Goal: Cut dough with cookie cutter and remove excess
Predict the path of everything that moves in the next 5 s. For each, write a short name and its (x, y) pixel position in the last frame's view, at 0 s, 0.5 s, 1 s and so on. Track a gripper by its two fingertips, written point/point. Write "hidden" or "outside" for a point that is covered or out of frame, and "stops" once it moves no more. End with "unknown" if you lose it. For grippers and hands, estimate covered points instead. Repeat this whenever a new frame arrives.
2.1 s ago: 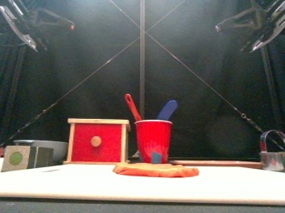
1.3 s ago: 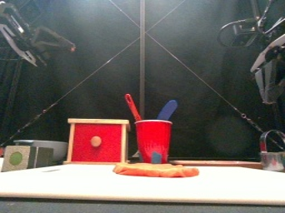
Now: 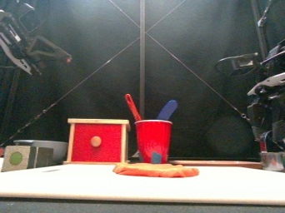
metal cookie cutter with handle: (274, 154) (269, 151) (229, 144) (189, 136) (163, 133) (158, 137) (153, 140) (152, 142) stops
left gripper: (69, 60)/(41, 74) (68, 64)/(39, 78) (67, 67)/(37, 80) (66, 70)/(36, 83) (65, 73)/(34, 85) (64, 77)/(32, 88) (62, 80)/(30, 90) (61, 79)/(31, 90) (79, 66)/(49, 80) (116, 82)/(115, 88) (131, 101)/(127, 109)
right gripper: (257, 140)/(280, 143) (263, 142)/(269, 143) (223, 133)/(228, 134) (183, 124)/(186, 126) (157, 120)/(160, 122) (151, 124)/(154, 125) (145, 127)/(148, 129) (143, 129)/(151, 134) (150, 98)/(155, 100) (177, 97)/(181, 101) (167, 114)/(170, 118)

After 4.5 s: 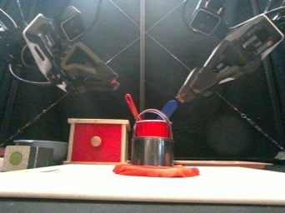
metal cookie cutter with handle: (152, 142) (152, 142) (152, 142) (152, 141) (152, 143) (151, 146) (151, 149) (151, 149) (151, 148) (152, 147) (159, 145)
orange dough: (156, 170) (156, 170) (156, 170) (156, 170) (156, 170) (156, 171) (155, 172) (155, 172) (155, 172) (156, 171) (163, 172)
left gripper: (116, 82)/(115, 88) (131, 101)/(127, 109) (142, 118)/(136, 126) (145, 128)/(137, 133) (142, 132)/(137, 134) (141, 139)/(136, 140) (142, 143)/(136, 144) (143, 143)/(137, 145) (144, 143)/(137, 144) (146, 138)/(138, 140) (146, 119)/(140, 122)
right gripper: (177, 97)/(181, 101) (167, 114)/(170, 118) (160, 123)/(162, 127) (157, 126)/(159, 129) (157, 133)/(159, 135) (154, 136)/(157, 139) (154, 142)/(158, 144) (154, 144)/(159, 146) (155, 143)/(159, 145) (157, 142)/(162, 145) (162, 142)/(168, 145)

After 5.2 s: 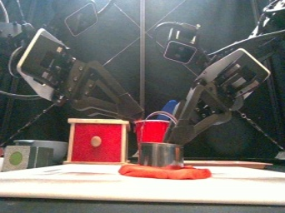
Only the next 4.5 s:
metal cookie cutter with handle: (161, 145) (160, 145) (160, 145) (161, 144) (163, 134) (208, 123) (218, 142) (223, 153) stops
left gripper: (142, 116)/(136, 120) (126, 154)/(125, 155) (131, 162)/(127, 163) (131, 163)/(125, 166) (130, 165)/(124, 168) (130, 165)/(122, 169) (133, 154)/(125, 157) (138, 139)/(129, 142) (134, 114)/(125, 119) (122, 95)/(116, 103)
right gripper: (164, 141)/(170, 145) (155, 132)/(159, 135) (152, 129)/(156, 132) (153, 128)/(157, 130) (156, 114)/(160, 116) (200, 107)/(204, 109) (207, 123)/(210, 125) (210, 130)/(214, 131) (212, 115)/(223, 110) (216, 98)/(234, 84)

